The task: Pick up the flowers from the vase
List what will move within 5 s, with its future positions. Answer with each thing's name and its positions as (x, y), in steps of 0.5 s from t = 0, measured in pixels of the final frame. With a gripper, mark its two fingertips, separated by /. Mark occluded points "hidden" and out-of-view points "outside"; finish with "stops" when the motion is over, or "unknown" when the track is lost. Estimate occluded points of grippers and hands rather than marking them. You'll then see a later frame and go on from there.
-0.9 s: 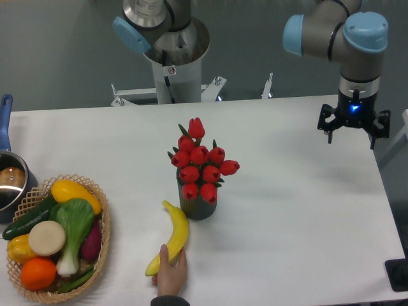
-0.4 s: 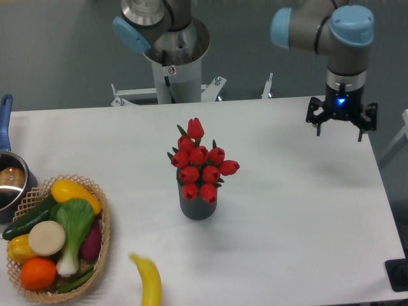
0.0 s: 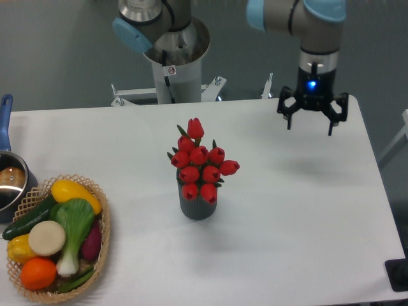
red tulip bouquet: (201, 164) (201, 164) (201, 164) (201, 164) (200, 166) (202, 167) (210, 157) (221, 142) (236, 129) (268, 111) (316, 98)
dark grey ribbed vase: (197, 190) (197, 190) (197, 190) (197, 190) (197, 190) (197, 190) (195, 187) (193, 183) (190, 180) stops
gripper: (327, 135)/(290, 129) (296, 128)/(256, 121) (246, 154)/(208, 139) (230, 174)/(197, 153) (221, 182)/(189, 158) (200, 175)/(199, 174) (206, 160)/(206, 160) (210, 148)/(210, 148) (222, 137)/(222, 137) (247, 124)/(247, 124) (302, 106)/(302, 106)

